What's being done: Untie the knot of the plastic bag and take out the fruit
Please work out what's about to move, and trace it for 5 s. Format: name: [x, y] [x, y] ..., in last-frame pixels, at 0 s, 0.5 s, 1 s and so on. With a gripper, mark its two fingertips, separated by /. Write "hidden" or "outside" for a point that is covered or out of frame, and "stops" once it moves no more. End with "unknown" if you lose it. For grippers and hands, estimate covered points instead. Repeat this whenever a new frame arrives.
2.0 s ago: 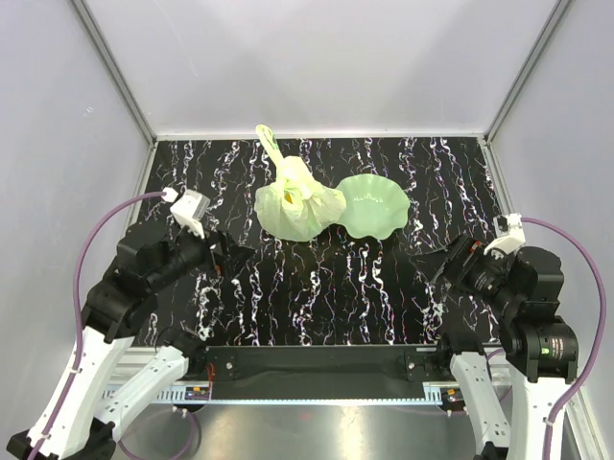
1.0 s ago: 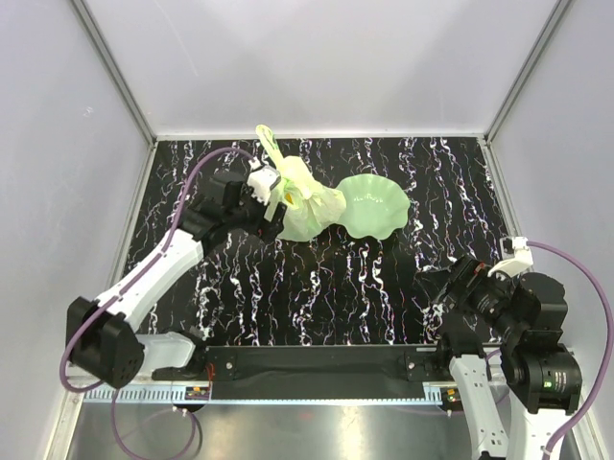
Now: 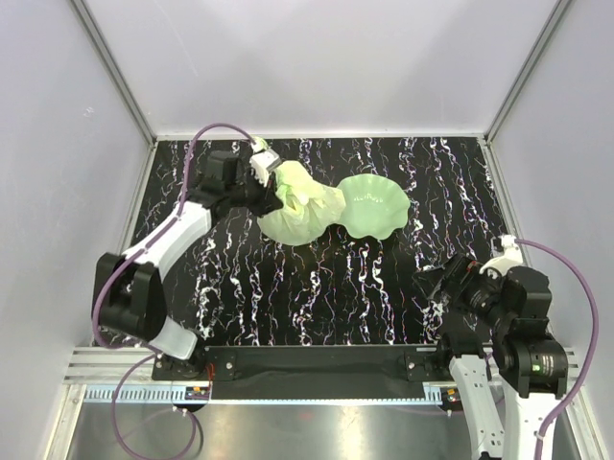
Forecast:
light green plastic bag: [298, 202] [290, 237] [294, 238] [293, 240] [293, 244] [291, 250] [292, 251] [291, 231] [281, 230] [275, 233] [272, 234]
robot's left gripper: [282, 203]/[283, 204] [288, 231]/[290, 233] [274, 256]/[284, 268] [272, 241]/[298, 256] [293, 250]/[293, 250] [294, 259]/[294, 259] [284, 254]/[284, 254] [229, 225]/[229, 225] [228, 213]/[237, 213] [206, 220]/[241, 223] [239, 217]/[273, 232]
robot's right gripper: [416, 274]/[443, 283] [401, 243]/[421, 257] [370, 201]/[389, 214] [364, 193]/[383, 205] [346, 183]/[366, 193] [300, 216]/[320, 221] [306, 230]/[306, 230] [335, 206]/[335, 206] [329, 203]/[349, 214] [332, 193]/[354, 199] [330, 202]/[353, 207]

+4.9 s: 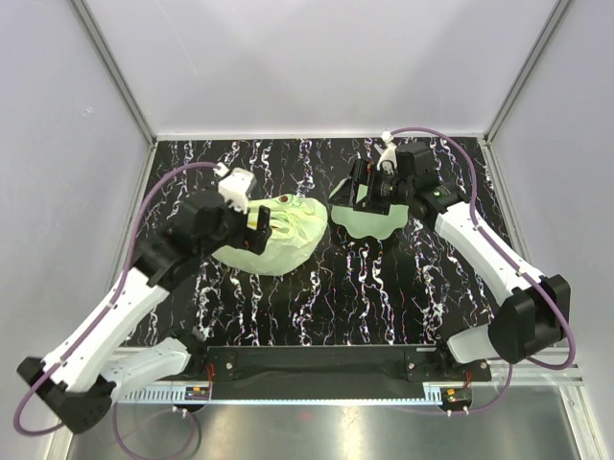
light green plastic bag: [272, 234] [272, 234] [269, 233] [275, 239] [266, 247] [261, 249] [257, 252] [277, 257] [278, 261] stops
round bumpy green fruit: hidden hidden hidden hidden hidden hidden [267, 251] hidden [288, 267] [289, 268] hidden
yellow-orange fruit: [256, 232] hidden [256, 229] [257, 236] [252, 248] hidden [254, 243] hidden hidden hidden hidden
red chili pepper: hidden hidden hidden [278, 233] hidden hidden hidden hidden [305, 271] [305, 272] hidden
bunch of green grapes: hidden hidden hidden [243, 243] [237, 254] [227, 252] [234, 250] hidden [270, 264] [271, 266] [265, 266]
robot's left gripper: [236, 215]/[270, 229] [257, 224]/[285, 252] [260, 217]/[279, 247] [245, 211]/[245, 211] [224, 227]/[224, 227] [205, 228]/[205, 228] [195, 233]/[195, 233] [199, 243]/[199, 243] [216, 252]/[216, 252] [220, 261]/[220, 261] [211, 246]/[214, 246]
robot's right gripper: [330, 202]/[353, 207] [331, 205]/[354, 210] [331, 206]/[354, 211] [328, 209]/[351, 213] [284, 246]/[296, 239] [234, 268]/[234, 268] [283, 243]/[283, 243] [347, 251]/[353, 253] [309, 285]/[326, 281] [289, 264]/[295, 261] [281, 286]/[281, 286]

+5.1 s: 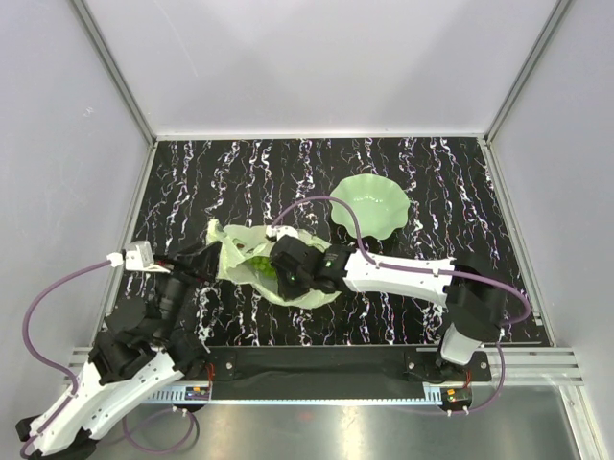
light green plastic bag: [278, 264] [278, 265] [277, 266] [282, 269] [283, 271] [276, 250] [262, 213] [267, 235] [273, 238] stops
round bumpy green fruit: hidden hidden [286, 269] [289, 272] [290, 271] [286, 258] [282, 238] [281, 235] hidden hidden hidden
bunch of green grapes: [263, 265] [265, 267] [268, 267] hidden [276, 269] hidden hidden [256, 227] hidden hidden [267, 233]
robot's left gripper: [201, 241]/[218, 240] [207, 213]/[240, 222] [233, 227]/[266, 250] [255, 245]/[280, 272] [276, 267]/[277, 267] [267, 212]/[267, 212] [256, 138]/[256, 138] [242, 201]/[243, 201] [258, 209]/[258, 209] [260, 203]/[260, 203] [261, 202]/[261, 202]
robot's right gripper: [281, 292]/[281, 292] [280, 294]/[281, 293] [289, 288]/[297, 285] [292, 287]/[302, 285] [298, 288]/[306, 286] [293, 294]/[298, 293] [287, 280]/[292, 279] [280, 282]/[301, 274] [267, 246]/[299, 237] [289, 231]/[302, 228] [303, 241]/[303, 241]

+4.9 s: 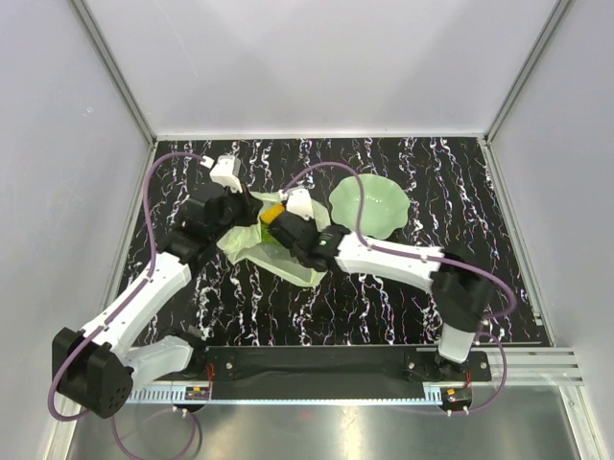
light green plastic bag: [274, 239] [283, 231] [277, 239] [273, 248] [270, 252] [269, 247] [268, 242] [266, 241] [264, 239] stops
round bumpy green fruit: hidden [284, 232] [280, 238] [273, 244] [268, 248] [268, 244] hidden [264, 244] [262, 242] [263, 238] [266, 233]
yellow-orange fruit: [272, 213] hidden hidden hidden [260, 235] [261, 229] hidden hidden hidden hidden hidden
red chili pepper: hidden [297, 228] hidden hidden [277, 239] [273, 229] hidden hidden hidden hidden hidden
bunch of green grapes: [267, 233] [267, 234] [263, 239] [254, 247] [249, 251] [253, 246] hidden hidden hidden hidden hidden
robot's left gripper: [261, 201]/[261, 201] [262, 217]/[262, 217] [246, 234]/[246, 234] [224, 244]/[224, 244] [238, 236]/[238, 236] [244, 226]/[244, 226] [239, 221]/[239, 221] [234, 227]/[234, 227] stops
robot's right gripper: [300, 237]/[300, 237] [345, 232]/[345, 232] [349, 230]/[349, 230] [335, 176]/[335, 176] [320, 194]/[348, 189] [262, 266]/[285, 248] [261, 259]/[284, 246] [255, 251]/[282, 236] [257, 246]/[283, 233] [260, 239]/[277, 231] [262, 241]/[279, 230]

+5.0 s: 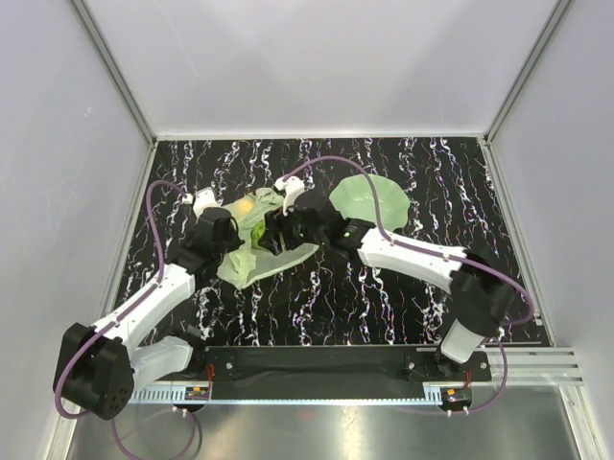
light green plastic bag: [264, 237] [270, 229] [271, 235] [270, 238] [270, 239] [265, 238] [261, 235] [259, 228] [254, 224] stops
round bumpy green fruit: [264, 235] [303, 209] [371, 201] [368, 213] stops
yellow-orange fruit: hidden hidden [253, 219] [256, 222] [260, 225] [259, 226] hidden [256, 223] [248, 222] [244, 217] [242, 214]
red chili pepper: hidden [276, 220] [278, 222] [281, 226] [282, 227] hidden hidden hidden hidden hidden [261, 211]
bunch of green grapes: hidden [252, 238] [248, 238] [247, 240] [247, 241] [247, 239] [245, 236] [246, 235] [242, 232] [238, 232] [235, 232]
robot's left gripper: [234, 232]/[234, 232] [235, 220]/[235, 220] [228, 222]/[228, 222] [230, 228]/[230, 228] [232, 232]/[232, 232] [229, 232]/[229, 232] [224, 208]/[224, 208] [222, 215]/[222, 215] [224, 220]/[224, 220] [221, 219]/[221, 219] [216, 219]/[216, 219]
robot's right gripper: [262, 241]/[280, 231] [299, 221]/[319, 210] [367, 197]/[389, 200] [360, 210]/[382, 213] [353, 189]/[384, 190] [277, 271]/[299, 250] [241, 253]/[270, 237] [256, 223]/[285, 216] [240, 227]/[266, 218] [247, 224]/[252, 222] [256, 232]/[261, 229]

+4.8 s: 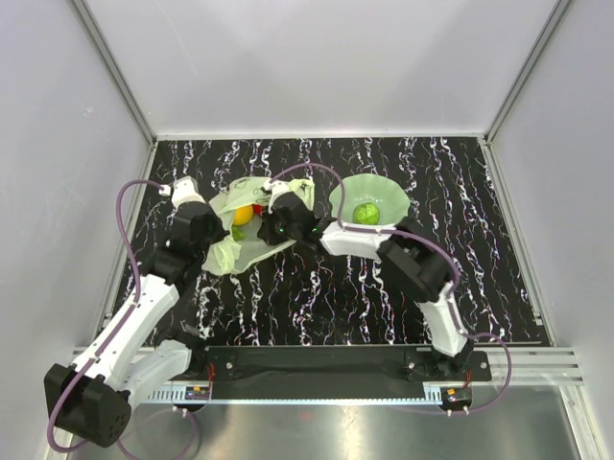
light green plastic bag: [255, 223] [252, 227] [244, 225] [244, 221] [243, 220] [248, 228] [248, 234] [245, 234] [245, 233] [248, 229] [257, 224]
robot's left gripper: [218, 219]/[218, 219] [213, 224]/[213, 224] [189, 207]/[190, 207] [170, 192]/[203, 180] [172, 186]/[208, 179] [212, 250]/[243, 243] [203, 271]/[236, 264] [219, 267]/[219, 267] [212, 254]/[212, 254] stops
robot's right gripper: [259, 234]/[259, 234] [257, 249]/[263, 245] [294, 261]/[300, 259] [312, 258]/[317, 257] [288, 262]/[293, 260] [272, 257]/[277, 255] [259, 245]/[265, 243] [260, 240]/[274, 236] [257, 253]/[269, 245] [238, 217]/[257, 209] [288, 186]/[309, 184]

